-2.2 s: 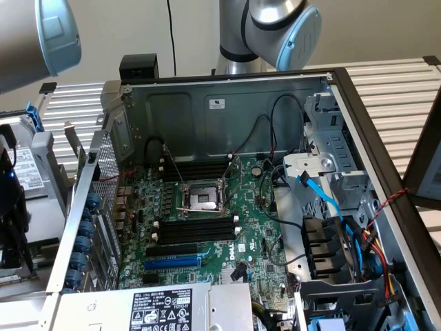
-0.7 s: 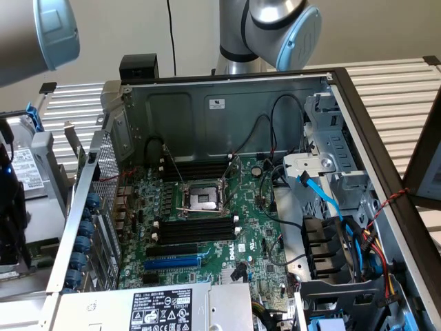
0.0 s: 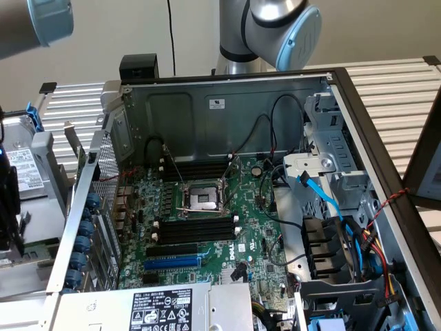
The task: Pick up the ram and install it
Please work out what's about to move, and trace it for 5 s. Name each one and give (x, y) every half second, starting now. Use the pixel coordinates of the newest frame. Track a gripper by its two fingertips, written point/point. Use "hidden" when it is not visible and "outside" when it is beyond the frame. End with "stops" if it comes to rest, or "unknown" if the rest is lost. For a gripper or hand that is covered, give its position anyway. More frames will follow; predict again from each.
green RAM stick: (2, 259) (1, 249) (0, 238) (0, 225) (0, 212) (0, 198) (0, 186) (0, 178) (0, 171) (0, 165) (0, 162)
black two-finger gripper: (20, 257)/(22, 254) (14, 246)/(16, 243) (10, 239)/(12, 236) outside outside outside outside outside outside outside outside

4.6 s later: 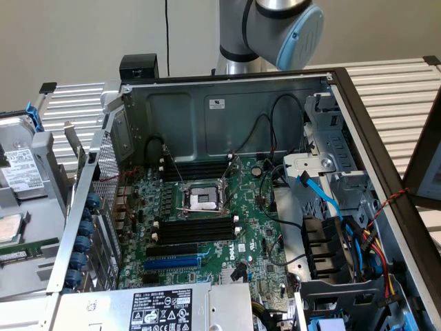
green RAM stick: (0, 164) (0, 162) (0, 160) (0, 158) (0, 155) (0, 153) (5, 151) (19, 148) (33, 146) (47, 144) (59, 143)
black two-finger gripper: outside outside outside outside (0, 154)/(1, 151) (7, 153)/(9, 150) (20, 151)/(23, 147) (35, 148)/(39, 145) (50, 146)/(53, 143) (63, 145)/(66, 141) (76, 144)/(78, 140)

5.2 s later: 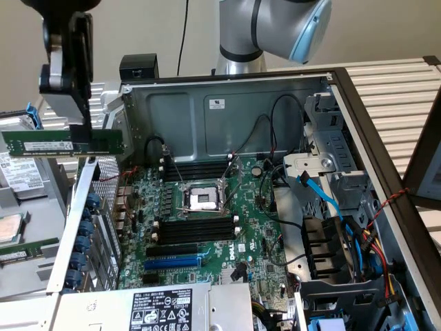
green RAM stick: (63, 143) (80, 141) (97, 140) (116, 138) (133, 135) (146, 131) (159, 126) (172, 121) (181, 118) (188, 115) (192, 114)
black two-finger gripper: (81, 143)/(83, 140) (97, 142)/(99, 139) (114, 141)/(116, 137) (134, 139)/(135, 135) (151, 136)/(152, 132) (164, 131)/(165, 127) (177, 126)/(178, 122) (190, 120)/(191, 117) (198, 117)/(199, 114) (205, 115)/(206, 111) (209, 113)/(209, 110)

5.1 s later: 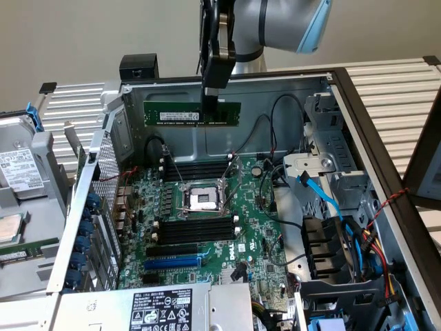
green RAM stick: (192, 114) (192, 114) (195, 114) (200, 115) (197, 119) (195, 124) (196, 127) (195, 133) (194, 139) (195, 145) (195, 151)
black two-finger gripper: (209, 113)/(209, 110) (209, 113)/(209, 110) (212, 113)/(212, 110) (216, 113)/(216, 110) (213, 117)/(213, 114) (211, 121)/(211, 118) (211, 125)/(211, 122) (210, 132)/(210, 128) (209, 138)/(209, 135) (209, 145)/(209, 141) (209, 151)/(209, 147)

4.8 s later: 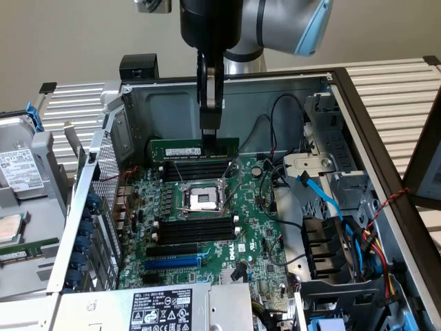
green RAM stick: (195, 149) (195, 155) (196, 161) (195, 168) (195, 175) (195, 182) (196, 189) (196, 196) (196, 202) (197, 208) (197, 214)
black two-finger gripper: (209, 148)/(209, 145) (209, 154)/(209, 151) (209, 161)/(209, 157) (209, 168)/(209, 164) (209, 174)/(209, 171) (209, 182)/(209, 178) (209, 189)/(209, 186) (209, 196)/(209, 192) (209, 202)/(209, 199) (210, 208)/(210, 205) (210, 214)/(210, 211)

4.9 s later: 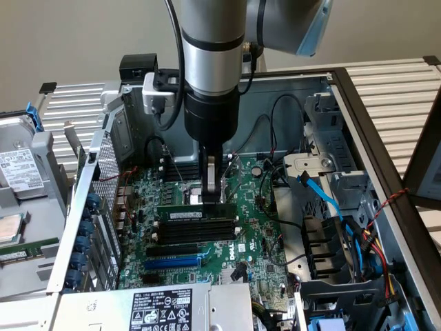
green RAM stick: (197, 213) (198, 218) (198, 220) (197, 221) stops
black two-finger gripper: (210, 213)/(210, 210) (211, 218)/(211, 215) (211, 220)/(211, 217) (210, 222)/(210, 218) (209, 222)/(209, 219) (208, 223)/(208, 220) stops

